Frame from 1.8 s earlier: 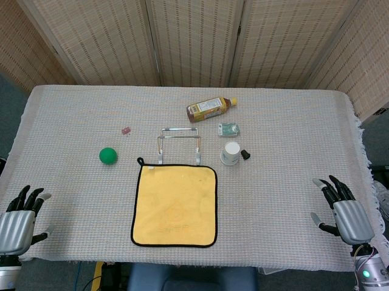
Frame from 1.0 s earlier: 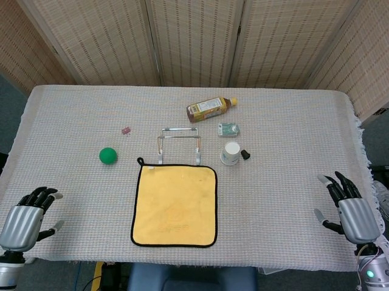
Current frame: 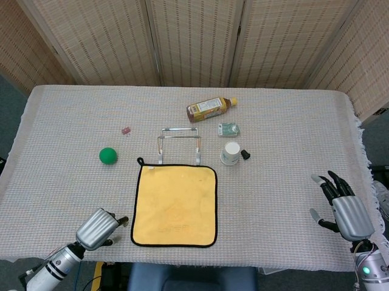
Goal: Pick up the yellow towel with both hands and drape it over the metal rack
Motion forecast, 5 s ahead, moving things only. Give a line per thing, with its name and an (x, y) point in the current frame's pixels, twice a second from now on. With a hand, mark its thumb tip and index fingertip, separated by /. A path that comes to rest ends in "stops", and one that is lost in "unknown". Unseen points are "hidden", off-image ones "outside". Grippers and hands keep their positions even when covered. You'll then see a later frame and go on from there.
left robot hand: (120, 238)/(126, 224) (128, 243)/(134, 230) (134, 244)/(139, 233) (139, 242)/(144, 232) (143, 239)/(147, 231) stops
right robot hand: (311, 210)/(312, 176) (312, 210)/(313, 176) (314, 211)/(315, 177) (316, 211)/(318, 177) (315, 212)/(317, 178) (303, 214)/(301, 182) (256, 224)/(244, 202) (225, 244)/(214, 232) (214, 245)/(204, 239) (210, 243)/(201, 238) (207, 241)/(199, 236)

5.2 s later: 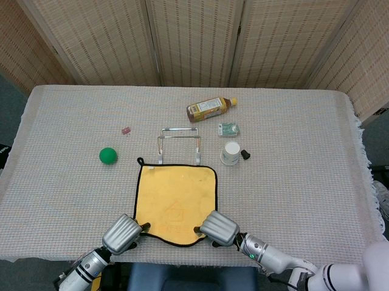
yellow towel with dark backing: (176, 204) (176, 198) (176, 184) (178, 171) (178, 157) (177, 144) (176, 137) (177, 135) (179, 139) (179, 150) (179, 150)
left robot hand: (143, 236)/(146, 230) (146, 222)/(151, 216) (142, 189)/(144, 181) (145, 160)/(146, 152) (143, 134)/(143, 127) (141, 115)/(141, 108) (139, 107)/(138, 100) (138, 102)/(137, 96) (143, 109)/(140, 82) (140, 117)/(132, 81) (113, 137)/(103, 100)
right robot hand: (204, 238)/(199, 234) (202, 219)/(196, 215) (205, 189)/(202, 182) (212, 162)/(208, 154) (210, 143)/(207, 135) (209, 126)/(205, 118) (206, 118)/(203, 109) (202, 112)/(200, 104) (206, 115)/(201, 90) (217, 122)/(211, 85) (239, 142)/(233, 113)

